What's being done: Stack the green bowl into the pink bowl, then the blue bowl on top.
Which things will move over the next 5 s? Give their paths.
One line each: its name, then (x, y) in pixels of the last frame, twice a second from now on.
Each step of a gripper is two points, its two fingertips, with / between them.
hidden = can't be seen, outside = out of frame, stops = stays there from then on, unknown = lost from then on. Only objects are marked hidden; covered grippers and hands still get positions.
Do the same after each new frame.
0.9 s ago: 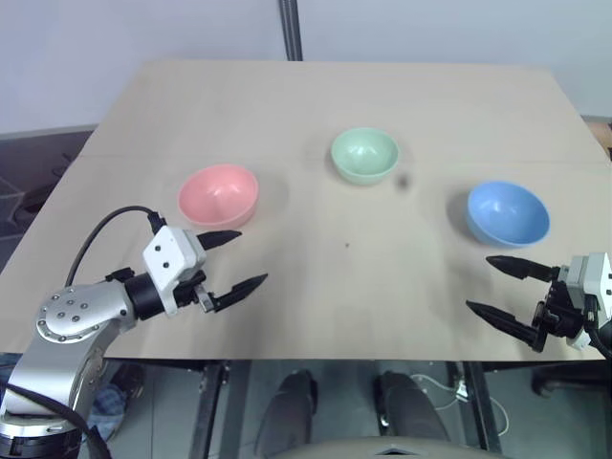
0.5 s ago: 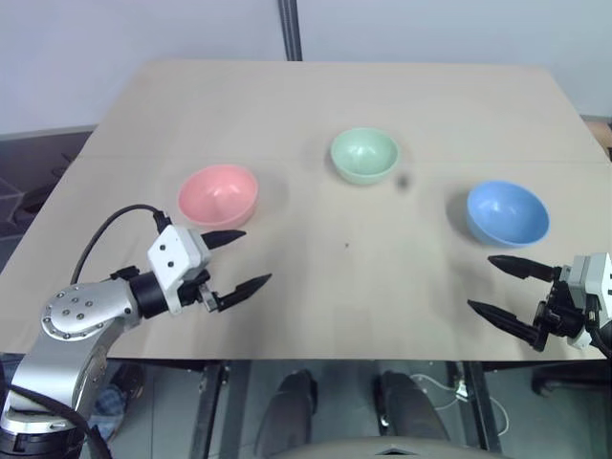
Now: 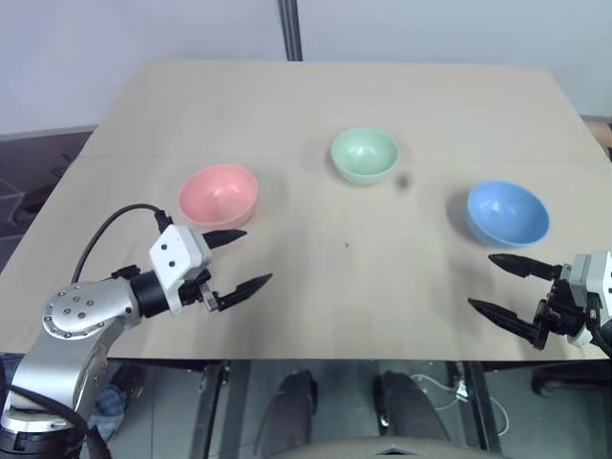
pink bowl: (219, 196) (219, 196) (219, 196) (220, 195) (241, 198) (320, 227) (345, 234) (351, 234) (356, 233) (353, 234) (349, 234)
left gripper: (248, 232)/(274, 273) (222, 216)/(246, 258) (207, 207)/(228, 247) (214, 201)/(231, 234) (242, 217)/(254, 231) (311, 254)/(309, 262) (303, 240)/(302, 258) (251, 217)/(266, 243) (200, 195)/(230, 227) (186, 182)/(220, 217) (186, 176)/(221, 212)
right gripper: (488, 256)/(468, 298) (479, 237)/(459, 283) (477, 231)/(456, 277) (481, 230)/(458, 275) (485, 232)/(461, 278) (482, 231)/(457, 276) (476, 226)/(453, 270) (469, 217)/(447, 260) (461, 209)/(441, 250) (415, 184)/(397, 216) (366, 169)/(355, 193)

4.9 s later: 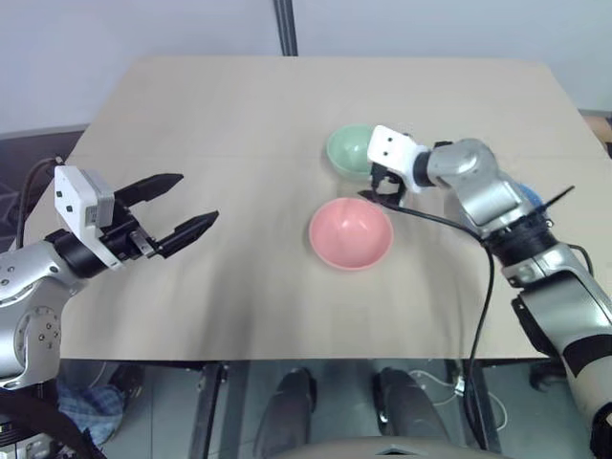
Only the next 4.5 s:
green bowl: (361, 153) (353, 147) (345, 142) (339, 187) (345, 227) (350, 232) stops
blue bowl: (505, 212) hidden hidden hidden (507, 208) (507, 208) (500, 207) (482, 203) (409, 204) (358, 219)
left gripper: (185, 176)/(220, 211) (192, 177)/(226, 213) (199, 178)/(233, 214) (213, 169)/(242, 208) (226, 168)/(252, 207) (254, 174)/(271, 219) (274, 178)/(285, 227) (274, 180)/(285, 227) (276, 179)/(288, 226) (277, 177)/(291, 222)
right gripper: (369, 168)/(357, 193) (355, 172)/(347, 191) (341, 176)/(338, 189) (334, 218)/(335, 234) (366, 221)/(366, 242) (451, 215)/(445, 233) (487, 222)/(479, 238) (470, 224)/(462, 237) (408, 232)/(399, 249) (366, 226)/(364, 257)

